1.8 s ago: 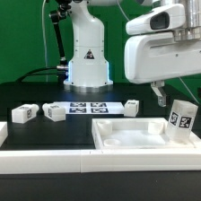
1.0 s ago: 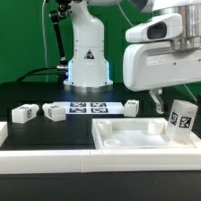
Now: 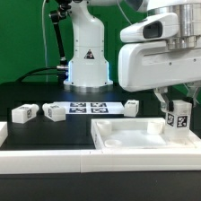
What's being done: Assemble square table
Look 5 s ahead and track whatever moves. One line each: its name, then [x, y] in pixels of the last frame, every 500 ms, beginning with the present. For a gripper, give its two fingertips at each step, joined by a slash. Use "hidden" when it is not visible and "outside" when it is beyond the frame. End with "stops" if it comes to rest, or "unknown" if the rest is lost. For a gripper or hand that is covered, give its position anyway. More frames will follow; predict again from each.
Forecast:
gripper: [171, 110]/[186, 107] [169, 110]/[186, 108] [171, 109]/[187, 108] [174, 108]/[188, 109] [170, 107]/[196, 109] [167, 109]/outside [167, 109]/outside [170, 110]/[198, 104] [172, 110]/[195, 104] [177, 109]/[190, 106] [173, 109]/[190, 107]

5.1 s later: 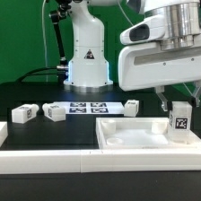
gripper: [172, 109]/[189, 107] [171, 109]/[189, 108] [173, 108]/[188, 109] [174, 108]/[190, 109] [165, 107]/outside [163, 110]/outside [166, 111]/[198, 104] [172, 110]/[194, 105] [176, 109]/[190, 106] [172, 109]/[189, 107] [171, 108]/[187, 108]

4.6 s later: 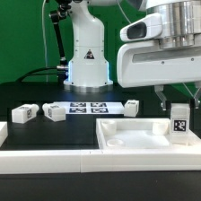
gripper: [172, 109]/[189, 108] [171, 108]/[187, 109] [174, 108]/[186, 109] [166, 107]/[196, 110] [162, 110]/[199, 108] [163, 111]/[199, 107] [171, 112]/outside [178, 112]/[193, 108] [178, 111]/[193, 109] [175, 112]/[192, 111] [175, 111]/[192, 112]

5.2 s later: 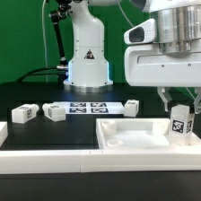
gripper: [175, 111]/[191, 112] [176, 111]/[189, 112] [181, 109]/[187, 112] [172, 107]/[193, 112] [165, 110]/[198, 111] [162, 110]/outside [162, 115]/[199, 111] [166, 119]/[197, 114] [172, 118]/[188, 115] [171, 116]/[189, 116] [173, 115]/[188, 117]

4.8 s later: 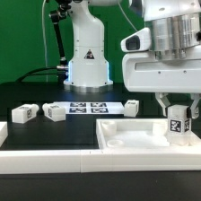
white table leg with tags: [179, 126] [179, 125] [179, 125] [179, 125] [179, 125] [179, 125] [178, 125] [175, 125] [171, 125] [167, 126] [170, 125]
white square tabletop: [142, 137] [142, 137] [141, 137] [141, 137] [141, 137] [141, 137] [141, 137] [138, 136] [136, 135] [133, 134] [136, 136]
gripper: [173, 116]/[189, 116] [174, 114]/[187, 117] [173, 113]/[191, 117] [164, 112]/[199, 115] [162, 115]/[199, 113] [164, 116]/[195, 109] [172, 114]/[186, 111] [172, 114]/[188, 112] [170, 113]/[187, 113] [161, 112]/[178, 114] [155, 108]/[190, 112]

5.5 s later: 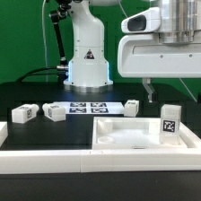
gripper: [158, 101]/[197, 102] [158, 102]/[197, 103] [158, 100]/[195, 101] [156, 99]/[192, 100] [141, 100]/[173, 101] [136, 99]/[166, 100] [124, 98]/[151, 99] [120, 99]/[146, 100] [117, 100]/[142, 100] [113, 100]/[139, 101] [114, 102]/[139, 102]

